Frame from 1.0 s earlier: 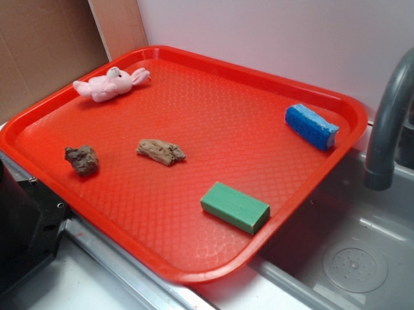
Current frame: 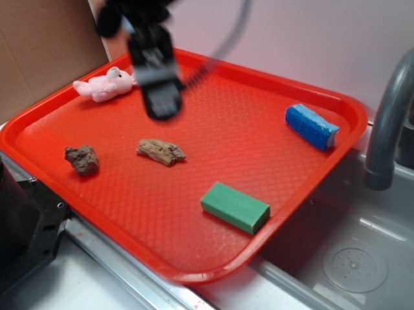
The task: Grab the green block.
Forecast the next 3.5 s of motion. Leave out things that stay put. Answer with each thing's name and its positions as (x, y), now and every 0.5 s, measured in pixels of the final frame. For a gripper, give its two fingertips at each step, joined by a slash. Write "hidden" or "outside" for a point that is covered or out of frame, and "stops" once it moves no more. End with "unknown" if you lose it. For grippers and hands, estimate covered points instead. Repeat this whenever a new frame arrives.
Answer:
green block: (235, 207) (235, 207) (235, 207) (235, 207) (235, 207) (235, 207) (237, 208) (203, 153)
robot's right gripper: (166, 78)/(176, 118) (226, 150)/(195, 199) (249, 168)/(207, 206) (251, 189)/(208, 227) (250, 183)/(210, 221) (249, 181)/(210, 219) (269, 211)/(231, 245) (236, 179)/(209, 207)

